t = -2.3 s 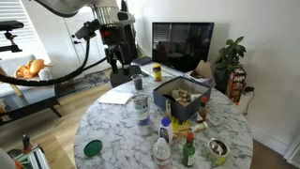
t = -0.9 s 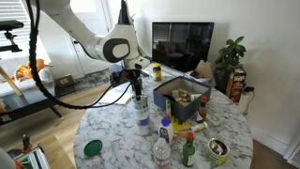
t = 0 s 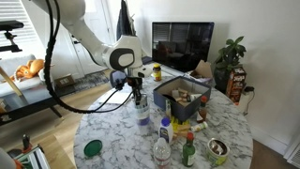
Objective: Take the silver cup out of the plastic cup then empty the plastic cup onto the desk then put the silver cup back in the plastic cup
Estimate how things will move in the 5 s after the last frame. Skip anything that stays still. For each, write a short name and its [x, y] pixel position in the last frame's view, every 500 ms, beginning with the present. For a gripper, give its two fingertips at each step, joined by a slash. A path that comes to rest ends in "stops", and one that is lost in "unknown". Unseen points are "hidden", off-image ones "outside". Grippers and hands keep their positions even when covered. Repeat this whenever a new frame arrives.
silver cup: [142, 106] [141, 101] [138, 88] [117, 85] [111, 90] [110, 97] [113, 99] stops
gripper: [138, 105]/[137, 103] [139, 100]/[139, 100] [137, 87]/[137, 86] [116, 80]/[116, 80] [109, 90]/[108, 90] [111, 97]/[111, 97] [116, 100]/[116, 100] [123, 95]/[119, 91] [138, 90]/[131, 82] [145, 102]/[139, 93] [144, 108]/[138, 100]

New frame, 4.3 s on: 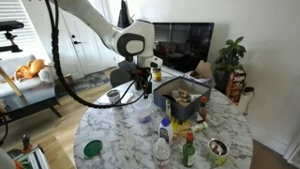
clear plastic cup with blue bottom: [142, 109] [142, 109] [142, 109] [142, 109] [138, 102] [133, 96] [130, 88] [131, 80] [133, 72] [134, 62] [137, 45]
red wrapped candy: [146, 118] [146, 118] [146, 118] [146, 118] [141, 112] [136, 105] [132, 98] [135, 90] [138, 82] [140, 70] [141, 50]
small red and white candy: [142, 118] [142, 118] [142, 118] [142, 118] [138, 112] [133, 106] [130, 99] [133, 91] [136, 83] [138, 72] [138, 54]
gripper: [146, 98]/[139, 90] [143, 106]/[138, 97] [147, 111]/[143, 102] [150, 114]/[148, 109] [144, 110]/[143, 110] [137, 101]/[137, 100] [131, 80]/[131, 80] [132, 79]/[132, 79] [130, 64]/[130, 65] [130, 50]/[130, 51] [130, 34]/[130, 35]

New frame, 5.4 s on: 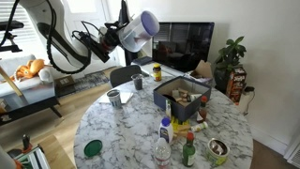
clear plastic cup with blue bottom: [139, 32] [143, 33] [147, 45] [148, 61] [143, 75] [134, 84] [133, 85] [130, 93] [130, 100] [130, 108] [130, 110]
red wrapped candy: [142, 34] [145, 92] [146, 111] stops
small red and white candy: [137, 40] [128, 90] [125, 108] stops
gripper: [127, 23]/[128, 25] [132, 20]/[133, 21] [137, 35]/[138, 36] [145, 48]/[145, 50] [143, 63]/[142, 64] [137, 76]/[136, 76] [136, 77]/[135, 77] [135, 88]/[134, 88] [133, 100]/[133, 100] [135, 106]/[134, 105] [141, 103]/[134, 102]

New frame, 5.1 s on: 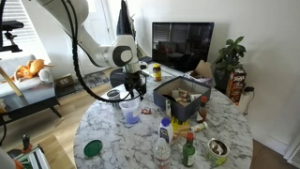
silver cup: [114, 99] [114, 99] [114, 99] [114, 99] [114, 99] [114, 99] [114, 99] [116, 97] [120, 87] [124, 80] [125, 88]
gripper: [142, 100]/[134, 98] [136, 86]/[124, 85] [132, 85]/[120, 84] [125, 87]/[113, 86] [120, 90]/[108, 89] [125, 93]/[113, 93] [122, 97]/[117, 97] [120, 96]/[120, 96] [124, 81]/[124, 81] [130, 74]/[129, 74] [130, 83]/[129, 83]

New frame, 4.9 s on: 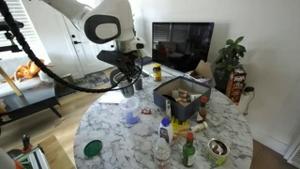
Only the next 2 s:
silver cup: [126, 87] [123, 93] [125, 100] [131, 110] [131, 110]
gripper: [130, 82]/[130, 82] [129, 90]/[128, 90] [129, 95]/[129, 95] [133, 98]/[127, 95] [138, 90]/[126, 84]

